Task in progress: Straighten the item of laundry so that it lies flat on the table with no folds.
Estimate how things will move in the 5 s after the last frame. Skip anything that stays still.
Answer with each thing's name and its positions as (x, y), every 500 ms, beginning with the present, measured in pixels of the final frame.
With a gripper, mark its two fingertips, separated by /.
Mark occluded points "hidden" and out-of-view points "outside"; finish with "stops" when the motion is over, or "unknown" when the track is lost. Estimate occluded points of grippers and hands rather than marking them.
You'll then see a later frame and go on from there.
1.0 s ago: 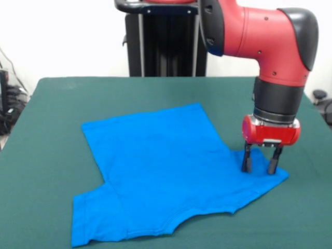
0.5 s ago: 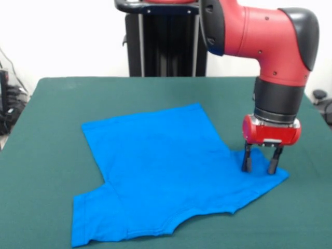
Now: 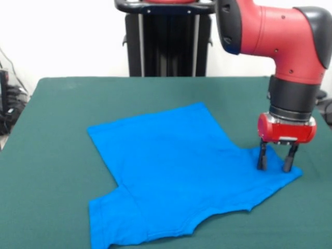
gripper: (287, 173)/(268, 171) (291, 172)/(271, 171) (288, 173)/(268, 172) (280, 175)/(260, 173) (284, 167)/(263, 165) (293, 160)/(271, 159) (295, 157)/(273, 155) (275, 150)/(251, 148) (238, 141)/(214, 138) (172, 126)/(148, 122) (97, 105)/(74, 99)

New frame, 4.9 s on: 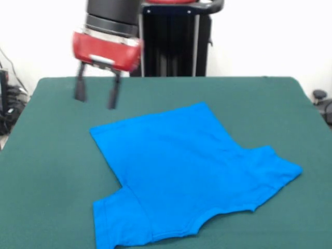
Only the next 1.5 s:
gripper: (111, 110)/(87, 104) (60, 92)/(35, 85) (71, 94)/(45, 87) (88, 100)/(61, 95)

